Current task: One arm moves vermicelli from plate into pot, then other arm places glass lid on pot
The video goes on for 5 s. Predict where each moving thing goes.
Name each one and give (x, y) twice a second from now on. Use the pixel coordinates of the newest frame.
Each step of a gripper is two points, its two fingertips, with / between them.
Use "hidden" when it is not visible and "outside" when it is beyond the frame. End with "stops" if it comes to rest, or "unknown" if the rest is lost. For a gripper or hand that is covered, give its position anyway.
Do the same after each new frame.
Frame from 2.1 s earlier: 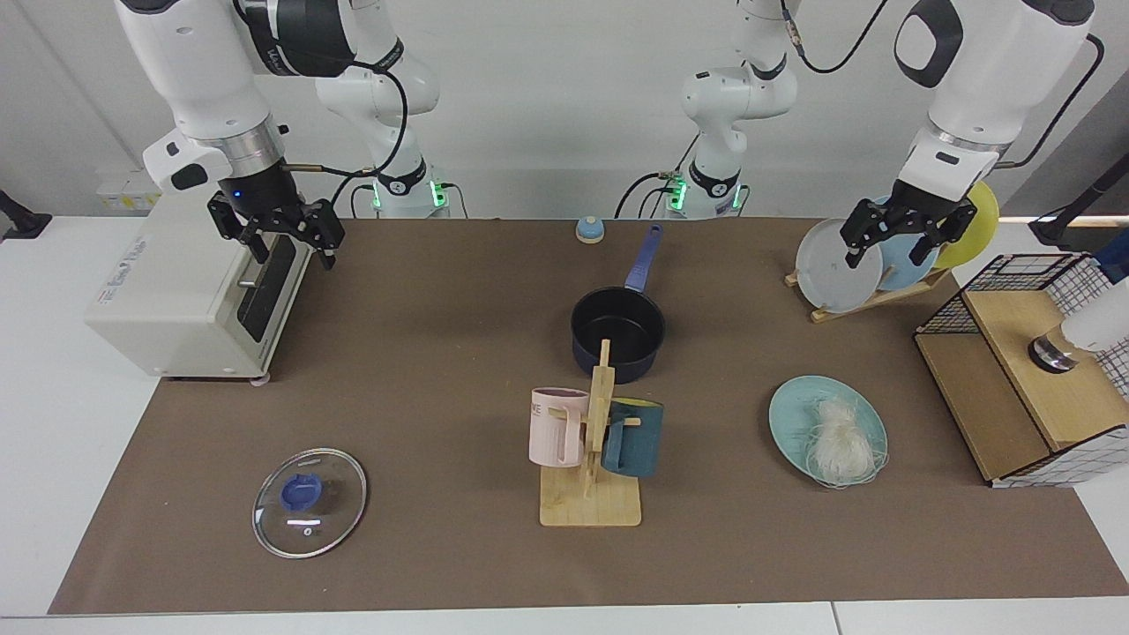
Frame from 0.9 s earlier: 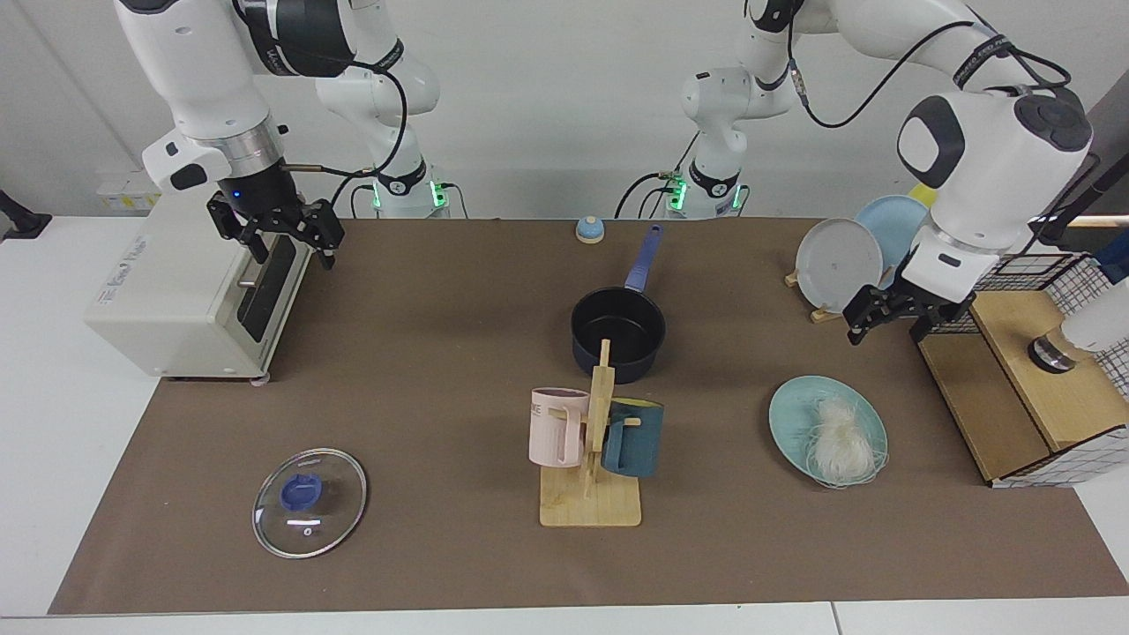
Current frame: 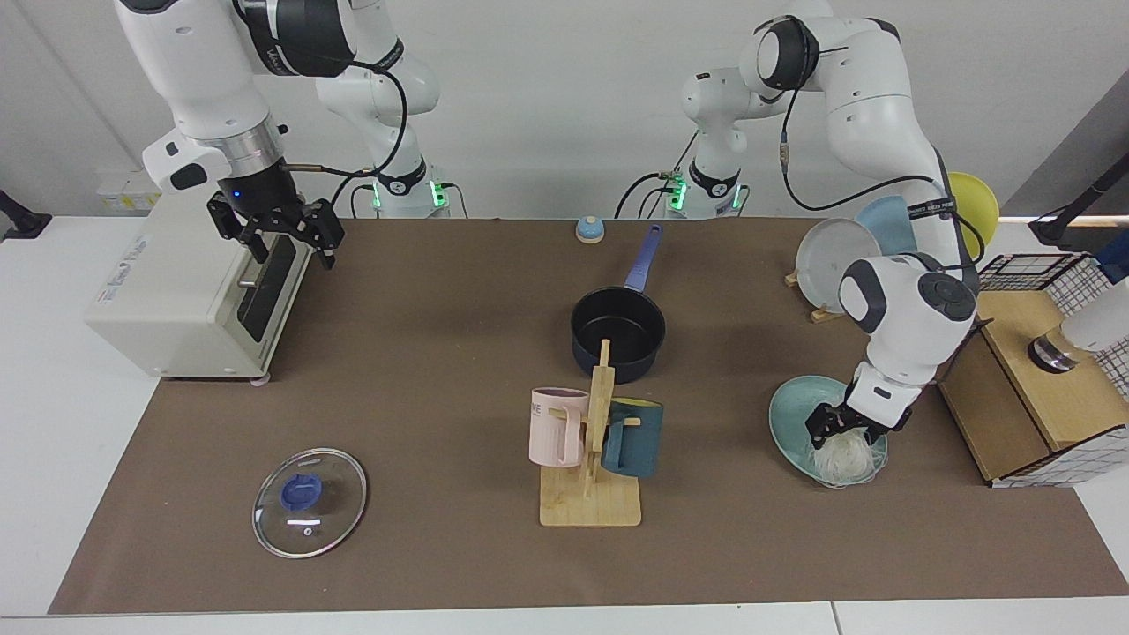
white vermicelli bundle: (843, 450) (845, 455) (859, 446) (853, 398) (768, 346) (671, 325) (634, 326) (619, 332) stops
glass lid with blue knob: (310, 503) (310, 503) (310, 503) (310, 503) (310, 503) (310, 503) (310, 503) (310, 503) (311, 503) (313, 503) (333, 485)
robot's left gripper: (818, 445)/(866, 441) (814, 454)/(854, 452) (829, 451)/(852, 450) (845, 391)/(868, 392) (743, 343)/(765, 342) (644, 319)/(664, 317) (614, 325)/(633, 324) (606, 334)/(624, 332) (615, 331)/(663, 327) (699, 334)/(754, 336) (772, 310)/(832, 312)
robot's right gripper: (267, 261)/(329, 266) (267, 261)/(329, 267) (263, 261)/(325, 267) (256, 270)/(319, 276) (243, 366)/(309, 372) (264, 437)/(326, 439) (281, 473)/(340, 475) (270, 493)/(329, 493) (275, 501)/(333, 501) (286, 504)/(326, 504) (291, 498)/(334, 496)

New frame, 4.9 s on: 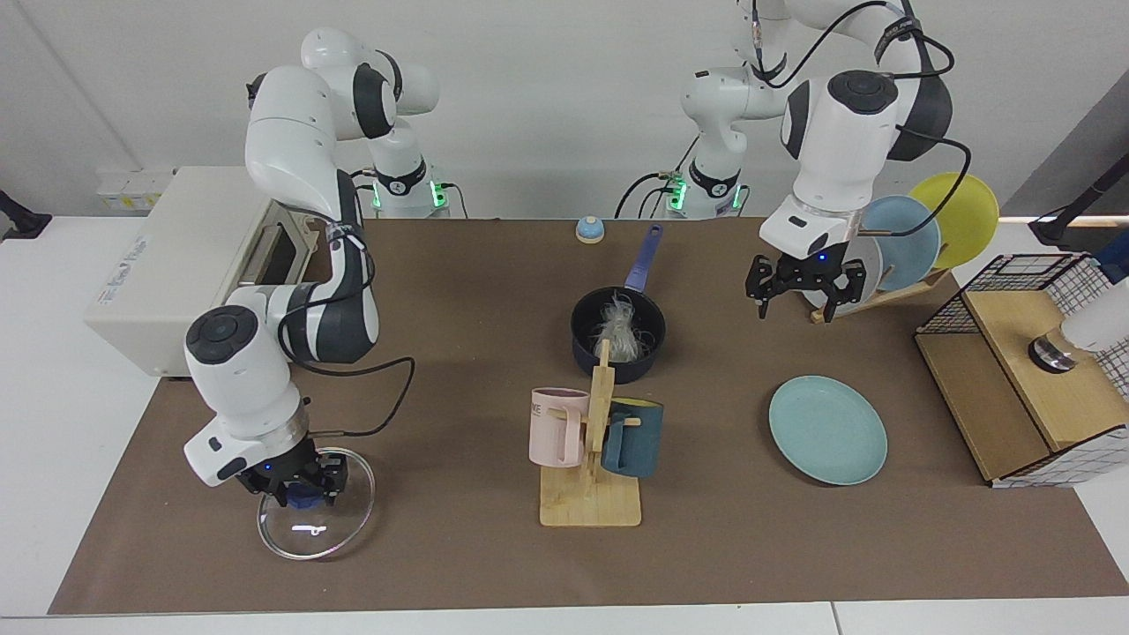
glass lid with blue knob: (316, 503) (408, 412) (537, 338) (599, 313) (616, 316) stops
robot's left gripper: (762, 317)/(822, 321) (800, 287)/(860, 286) (821, 239)/(880, 235) (829, 233)/(886, 234) (814, 229)/(872, 231) stops
robot's right gripper: (289, 504)/(331, 503) (378, 412)/(421, 413) (533, 318)/(573, 321) (593, 294)/(629, 298) (598, 307)/(632, 312) (603, 314)/(637, 318) (602, 315)/(636, 319) (602, 317)/(636, 321) (586, 309)/(637, 316) (449, 263)/(508, 274) (299, 240)/(362, 250)

